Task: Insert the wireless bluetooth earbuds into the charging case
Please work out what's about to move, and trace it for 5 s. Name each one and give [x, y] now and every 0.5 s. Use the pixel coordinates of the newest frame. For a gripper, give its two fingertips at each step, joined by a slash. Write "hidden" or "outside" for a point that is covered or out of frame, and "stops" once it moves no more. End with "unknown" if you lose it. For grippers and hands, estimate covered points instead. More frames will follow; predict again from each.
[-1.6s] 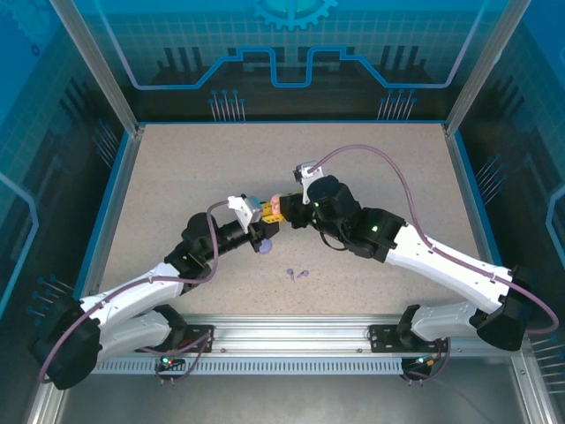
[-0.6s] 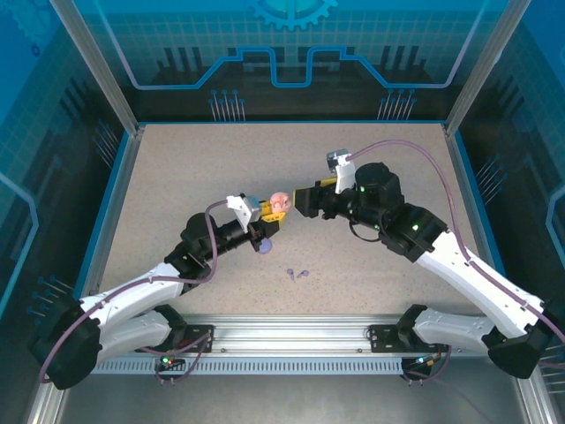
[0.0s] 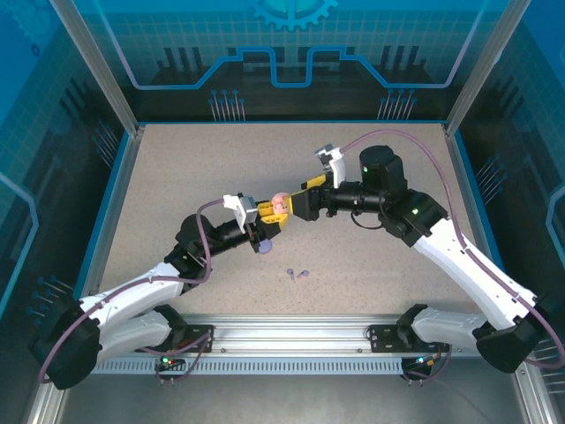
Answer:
pink charging case: [281, 203] [281, 204] [282, 204] [286, 203] [308, 205] [311, 222] [310, 227] [311, 228] hidden [311, 228] [311, 228]
robot's left gripper: [284, 208]/[287, 214] [285, 209]/[287, 214] [285, 207]/[287, 213] [285, 207]/[288, 213] [309, 205]/[312, 207] [308, 231]/[312, 231] [304, 232]/[315, 233] [279, 210]/[297, 212] [209, 192]/[236, 192] [183, 197]/[211, 193] [178, 200]/[207, 195]
robot's right gripper: [287, 200]/[303, 188] [275, 210]/[287, 199] [276, 208]/[286, 196] [301, 197]/[325, 178] [341, 198]/[374, 190] [344, 199]/[377, 193] [344, 200]/[377, 194] [330, 206]/[361, 194] [294, 237]/[307, 206] [269, 255]/[266, 224] [266, 259]/[263, 232]

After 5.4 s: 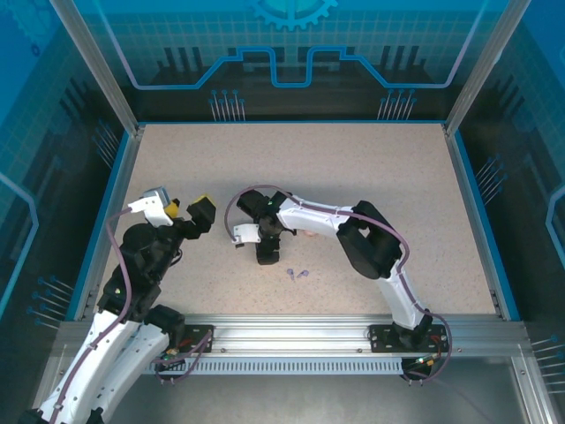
purple charging case: hidden hidden hidden hidden hidden [290, 223] hidden hidden hidden [284, 202] [288, 205]
robot's left gripper: [178, 200]/[207, 195] [178, 200]/[207, 195] [184, 201]/[212, 195] [224, 202]/[244, 197] [268, 217]/[277, 219] [283, 220]/[290, 223] [291, 220]/[296, 222] [294, 221]/[296, 222] [291, 216]/[293, 217] [285, 204]/[286, 210] [290, 206]/[292, 213]
robot's right gripper: [265, 259]/[262, 235] [266, 257]/[264, 240] [272, 252]/[272, 238] [295, 236]/[298, 219] [298, 228]/[302, 210] [295, 225]/[298, 207] [292, 226]/[295, 207] [292, 225]/[294, 206] [293, 229]/[301, 195] [309, 220]/[328, 182] [296, 215]/[312, 178]

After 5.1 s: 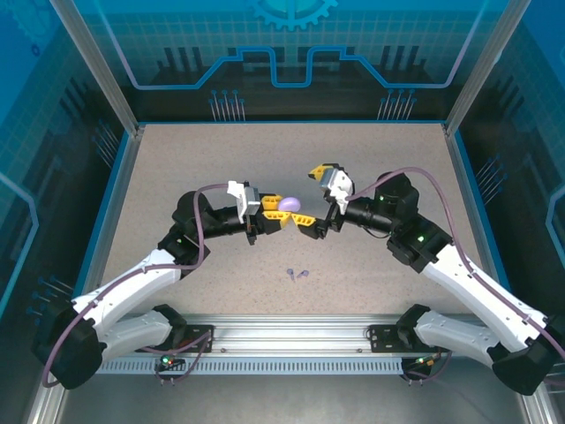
purple charging case: [289, 206] [288, 205] [288, 202] [283, 203] [270, 209] [258, 215] [252, 217] [253, 216] [253, 216] [254, 216] [258, 215]
robot's left gripper: [290, 206]/[292, 213] [290, 205]/[291, 212] [290, 204]/[291, 211] [288, 207]/[290, 214] [272, 213]/[274, 220] [256, 220]/[259, 227] stops
robot's right gripper: [294, 213]/[310, 176] [292, 204]/[305, 174] [292, 196]/[305, 165] [304, 195]/[321, 163] [322, 226]/[340, 221] [288, 256]/[305, 251] [282, 273]/[297, 266] [285, 274]/[296, 269] [288, 274]/[295, 270] [288, 275]/[294, 272] [299, 253]/[304, 251]

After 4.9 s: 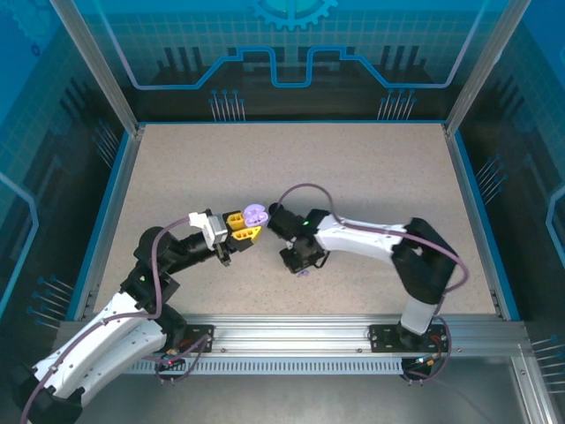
purple charging case: [255, 216] [268, 213] [271, 213] [274, 214] [274, 214] [274, 214] [275, 215] [275, 215] [274, 215] stops
robot's left gripper: [258, 219]/[260, 226] [270, 217]/[273, 224] [277, 218]/[279, 225] [277, 218]/[279, 225] [277, 218]/[279, 225] [278, 219]/[280, 225] [278, 219]/[280, 225] [278, 219]/[280, 225] [278, 219]/[280, 225] [278, 218]/[280, 225] [274, 215]/[276, 221]
robot's right gripper: [295, 266]/[300, 264] [314, 210]/[319, 206] [292, 203]/[296, 197] [277, 211]/[280, 204] [274, 212]/[277, 205] [273, 213]/[276, 206] [272, 213]/[275, 206] [272, 214]/[275, 207] [270, 216]/[273, 208] [274, 212]/[283, 195] [318, 229]/[337, 223]

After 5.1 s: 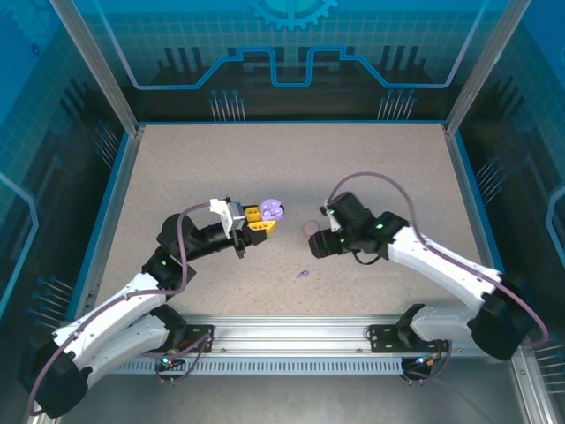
purple charging case: [271, 210] [270, 211] [270, 211] [270, 211] [270, 211] [270, 211] [270, 212] [271, 211] [277, 211] [284, 212] [289, 215]
purple earbud: [267, 213] [267, 214] [267, 214] [267, 214] [267, 214] [267, 214] [267, 215] [267, 214] [274, 214] [281, 215] [285, 217]
robot's left gripper: [273, 215]/[275, 221] [272, 215]/[274, 222] [271, 215]/[274, 222] [271, 215]/[274, 222] [271, 215]/[274, 222] [271, 216]/[274, 222] [271, 216]/[274, 223] [271, 216]/[274, 222] [278, 215]/[281, 220] [288, 220]/[291, 226] [290, 221]/[292, 226]
robot's right gripper: [315, 246]/[335, 240] [293, 266]/[316, 257] [295, 272]/[317, 262] [300, 276]/[319, 266] [299, 273]/[315, 266] [301, 275]/[311, 271] [300, 274]/[307, 271] [304, 273]/[309, 271] [321, 223]/[327, 221] [306, 203]/[311, 201] [294, 205]/[300, 203]

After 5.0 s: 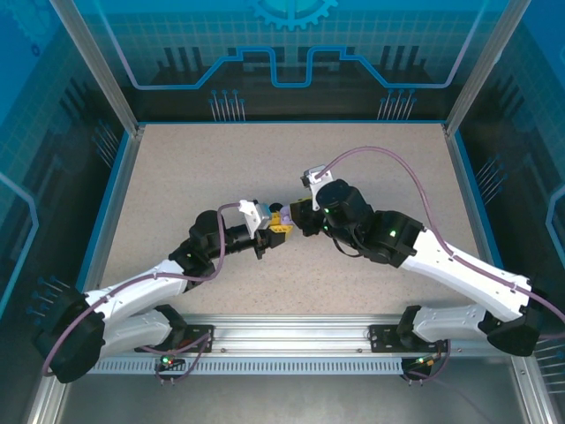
purple charging case: [289, 215] [289, 215] [288, 215] [288, 214] [289, 214] [289, 212] [289, 212] [290, 216] [290, 233] [289, 246] [288, 251]
robot's left gripper: [290, 221]/[292, 226] [290, 221]/[292, 226] [289, 221]/[292, 226] [289, 220]/[292, 225] [289, 219]/[292, 225] [290, 217]/[293, 223] [290, 217]/[293, 222] [291, 217]/[293, 223] [292, 227]/[295, 231] [287, 254]/[291, 255] [280, 258]/[292, 258]
robot's right gripper: [294, 205]/[300, 203] [292, 209]/[298, 207] [291, 210]/[298, 208] [289, 213]/[302, 209] [304, 205]/[327, 195] [285, 220]/[297, 210] [285, 218]/[295, 207] [294, 213]/[309, 199] [331, 232]/[362, 227] [338, 233]/[370, 229] [342, 232]/[374, 228]

